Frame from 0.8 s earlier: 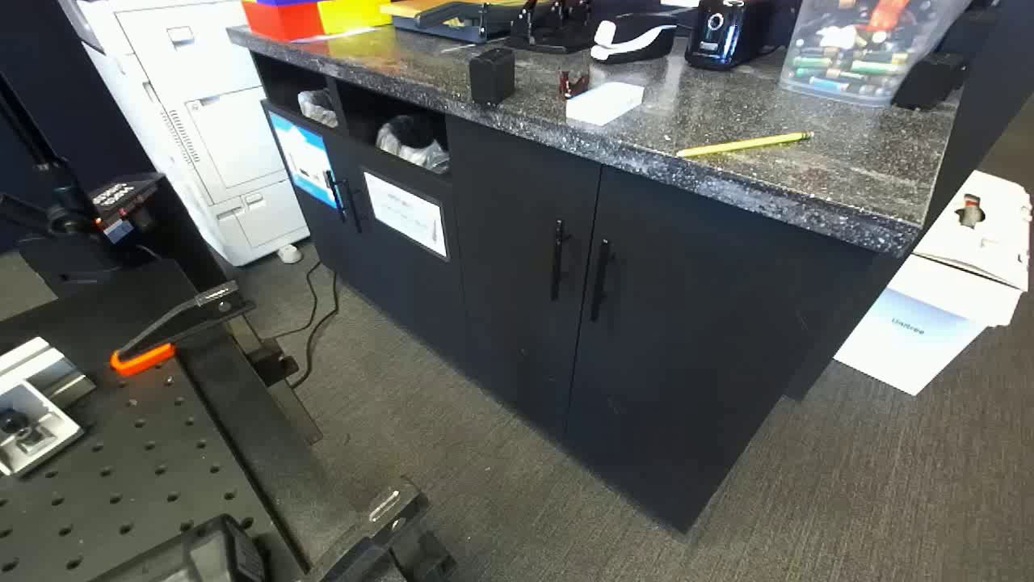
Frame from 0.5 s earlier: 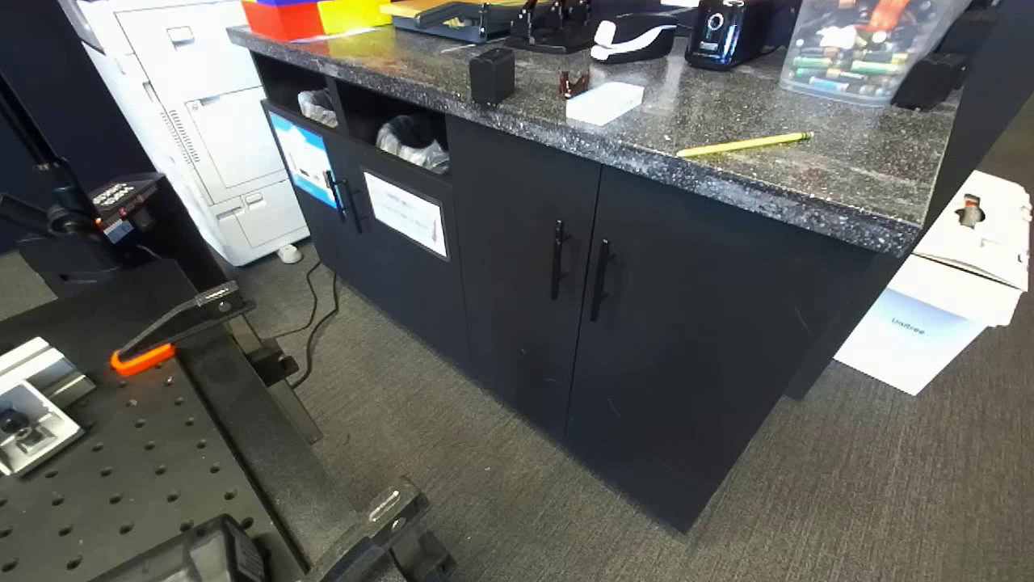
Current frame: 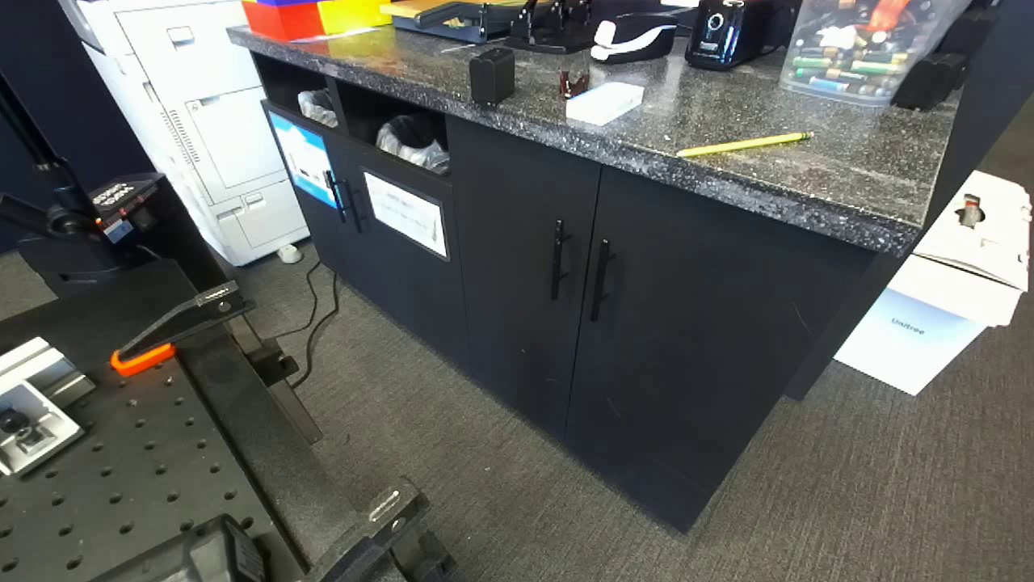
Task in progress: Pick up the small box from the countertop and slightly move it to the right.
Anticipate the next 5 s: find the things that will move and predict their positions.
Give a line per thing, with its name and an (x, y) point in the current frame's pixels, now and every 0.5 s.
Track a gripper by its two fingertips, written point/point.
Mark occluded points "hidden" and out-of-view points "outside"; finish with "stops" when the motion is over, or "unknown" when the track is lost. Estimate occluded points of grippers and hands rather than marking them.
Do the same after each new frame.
small white box: (604, 103) (604, 103) (604, 103) (604, 103) (604, 103) (611, 96) (618, 88) (645, 74) (752, 40) (810, 103) (861, 181)
gripper: outside outside (490, 87)/(417, 65) (634, 107)/(563, 89) (653, 91)/(592, 77) (633, 104)/(579, 90) (624, 119)/(581, 106) (642, 77)/(610, 69) (761, 34)/(718, 27) (910, 131)/(850, 116) (876, 192)/(822, 173)

